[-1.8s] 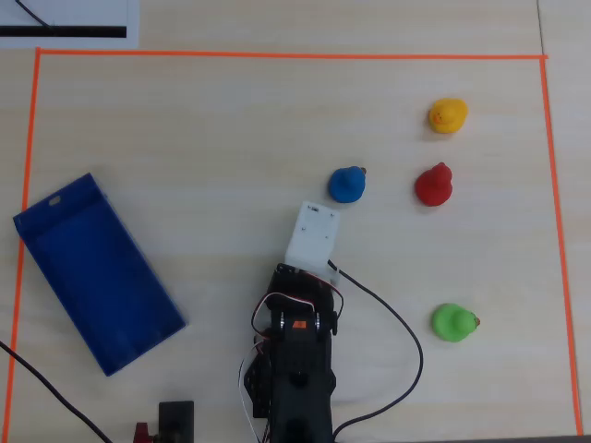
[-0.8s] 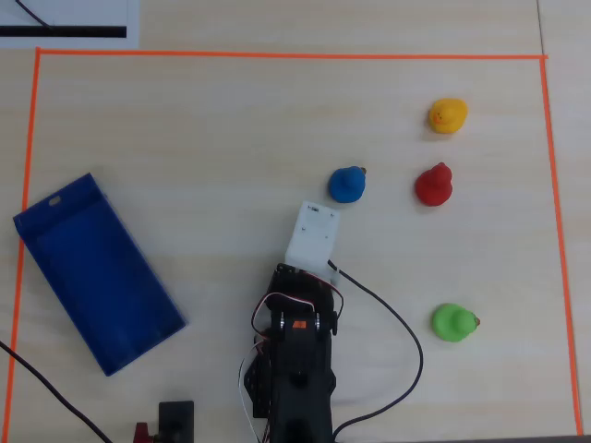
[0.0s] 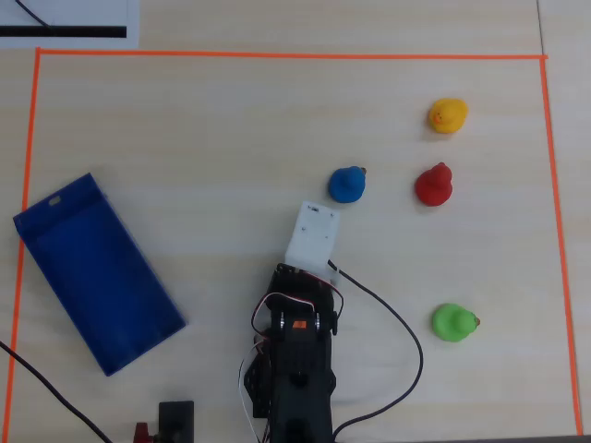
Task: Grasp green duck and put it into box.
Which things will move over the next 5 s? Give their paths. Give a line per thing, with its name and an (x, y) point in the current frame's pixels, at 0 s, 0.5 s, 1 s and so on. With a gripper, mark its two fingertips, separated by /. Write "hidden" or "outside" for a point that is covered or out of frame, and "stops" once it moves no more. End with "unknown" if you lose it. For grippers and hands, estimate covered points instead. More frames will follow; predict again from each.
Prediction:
gripper: (297, 272)/(297, 272) (311, 269)/(296, 262) (407, 229)/(373, 200) (515, 246)/(487, 205) (548, 289)/(525, 247) (547, 342)/(526, 298) (493, 350)/(472, 311) (490, 350)/(468, 311) (467, 348)/(445, 311) (459, 338)/(437, 301) (459, 335)/(443, 309)

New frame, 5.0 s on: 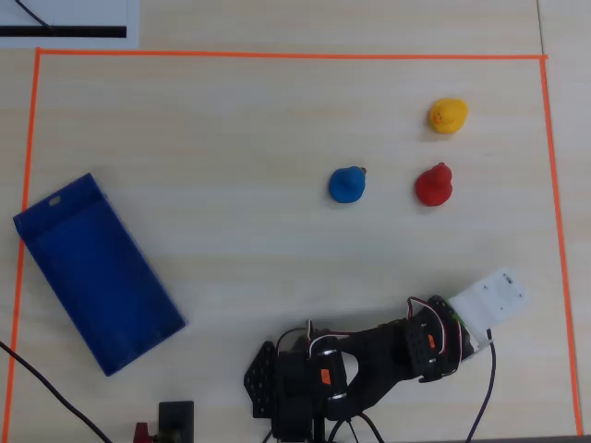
green duck: (454, 322) (466, 322) (416, 234) (248, 233) (186, 252) (124, 272) (100, 283) (102, 288) (104, 293) stops
gripper: (459, 335)/(443, 309) (459, 336)/(455, 329) (425, 238)/(421, 230) (235, 253)/(228, 248) (156, 291)/(147, 291) (105, 290)/(95, 291) (105, 283)/(50, 291) (213, 160)/(203, 159) (266, 211)/(266, 211) (278, 273)/(278, 273) (278, 273)/(278, 273)

